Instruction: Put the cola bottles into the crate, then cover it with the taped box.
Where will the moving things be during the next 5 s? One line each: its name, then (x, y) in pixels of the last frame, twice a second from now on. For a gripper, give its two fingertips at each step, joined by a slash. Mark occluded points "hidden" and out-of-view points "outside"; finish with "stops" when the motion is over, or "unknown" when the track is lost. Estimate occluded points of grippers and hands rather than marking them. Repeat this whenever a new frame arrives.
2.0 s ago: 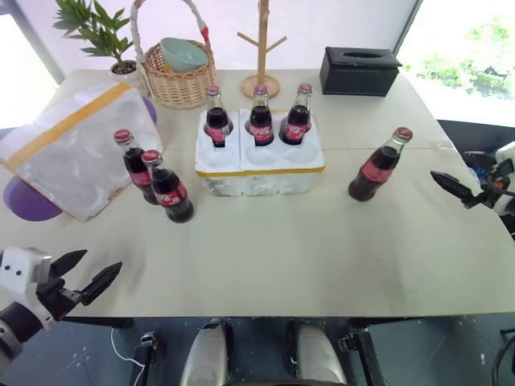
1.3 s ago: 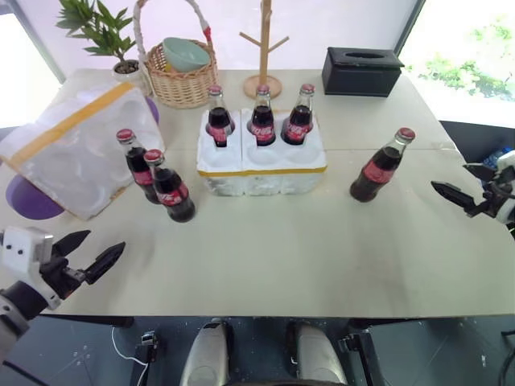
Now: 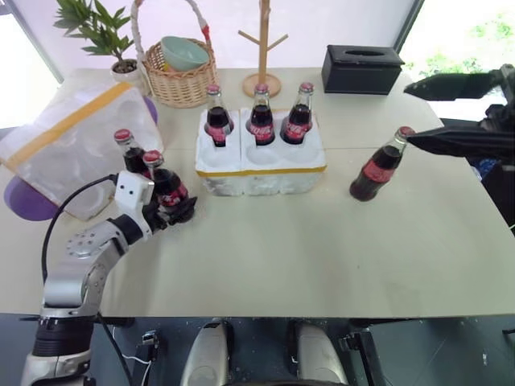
glass cola bottle: (169, 188) (198, 156) (254, 126) (267, 131) (261, 142) stops
glass cola bottle: (140, 169) (140, 169) (140, 169) (140, 169) (141, 169) (143, 168) (146, 168) (175, 154) (210, 136) (217, 143) (219, 143)
left gripper: (164, 185)/(197, 198) (196, 158)/(231, 179) (247, 133)/(279, 146) (257, 133)/(287, 148) (233, 137)/(262, 156) (187, 153)/(215, 166) (140, 169)/(167, 176) (168, 156)/(194, 167) (202, 140)/(227, 155) (192, 124)/(215, 153) (188, 126)/(203, 162)
right gripper: (403, 90)/(406, 139) (392, 105)/(392, 154) (385, 112)/(380, 159) (382, 112)/(373, 156) (375, 107)/(365, 150) (370, 106)/(361, 148) (365, 105)/(356, 146) (365, 110)/(355, 151) (366, 115)/(354, 154) (382, 134)/(368, 170) (405, 160)/(384, 186)

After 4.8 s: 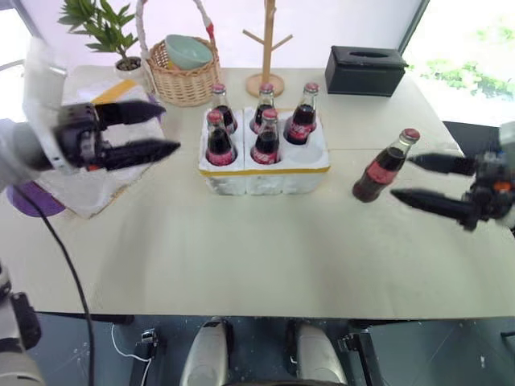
glass cola bottle: (379, 167) (379, 167) (379, 165) (350, 134) (318, 121) (303, 135) (299, 141) (297, 141) (296, 141) (303, 141) (312, 141)
foam box with yellow tape: (80, 149) (80, 149) (80, 149) (78, 149) (75, 150) (74, 150) (74, 150) (74, 150) (74, 150) (127, 123) (198, 93)
left gripper: (167, 109)/(181, 145) (221, 151)/(235, 188) (240, 164)/(254, 201) (221, 162)/(240, 197) (210, 161)/(232, 195) (185, 166)/(207, 200) (132, 176)/(155, 205) (72, 184)/(97, 209) (12, 193)/(39, 212) (61, 157)/(82, 170) (123, 107)/(139, 120)
right gripper: (406, 159)/(390, 191) (402, 162)/(375, 177) (388, 159)/(357, 167) (349, 133)/(316, 142) (317, 125)/(285, 134) (309, 128)/(284, 146) (325, 114)/(307, 142) (351, 93)/(339, 129) (377, 72)/(371, 115) (386, 93)/(378, 133) (397, 116)/(387, 151)

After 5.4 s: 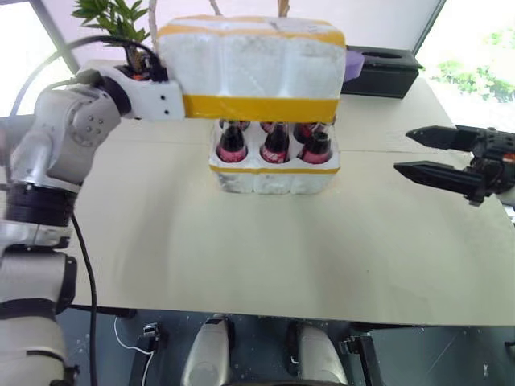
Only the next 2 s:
glass cola bottle: (276, 141) (270, 141) (265, 142) hidden hidden
glass cola bottle: (233, 139) (224, 141) (220, 142) hidden hidden
glass cola bottle: (319, 142) (312, 141) (307, 141) hidden hidden
foam box with yellow tape: (254, 70) (286, 59) (279, 81) (265, 109) (263, 114)
left gripper: (173, 66)/(185, 80) (189, 53)/(203, 69) (186, 66)/(196, 80) (182, 87)/(192, 119) (146, 147)/(152, 186)

